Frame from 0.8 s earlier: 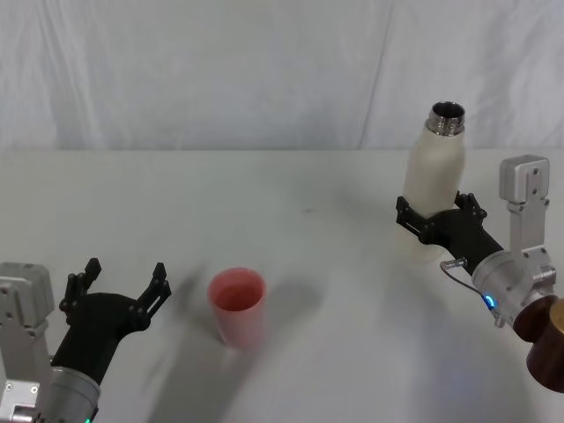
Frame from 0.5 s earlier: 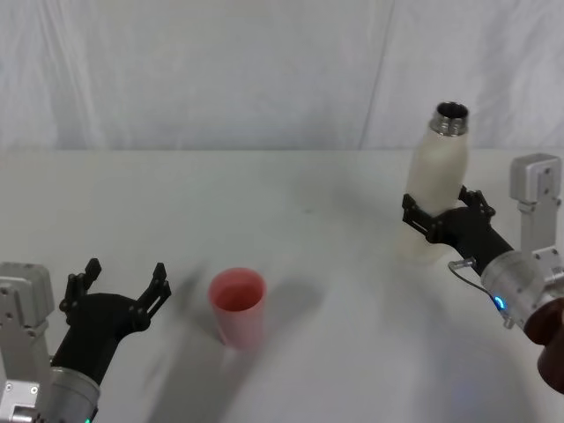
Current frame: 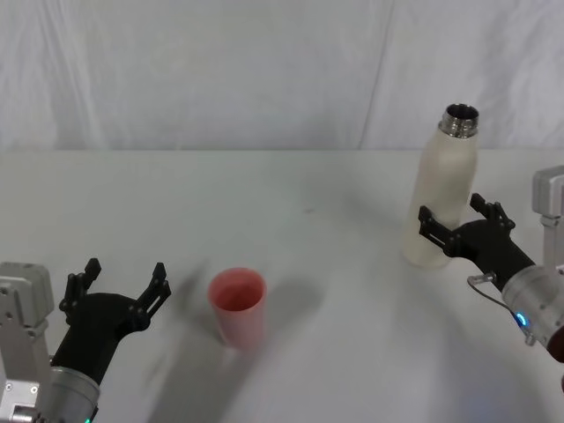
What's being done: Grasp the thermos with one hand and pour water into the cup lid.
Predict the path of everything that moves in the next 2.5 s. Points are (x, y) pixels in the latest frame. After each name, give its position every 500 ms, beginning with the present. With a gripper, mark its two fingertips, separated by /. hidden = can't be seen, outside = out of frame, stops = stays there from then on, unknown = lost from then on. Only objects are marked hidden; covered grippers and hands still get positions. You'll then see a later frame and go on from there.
robot's right gripper: (423, 206)/(472, 196) (432, 222)/(482, 210) (445, 211)/(501, 197) (445, 228)/(501, 212) (416, 247)/(469, 229) (399, 254)/(450, 234)

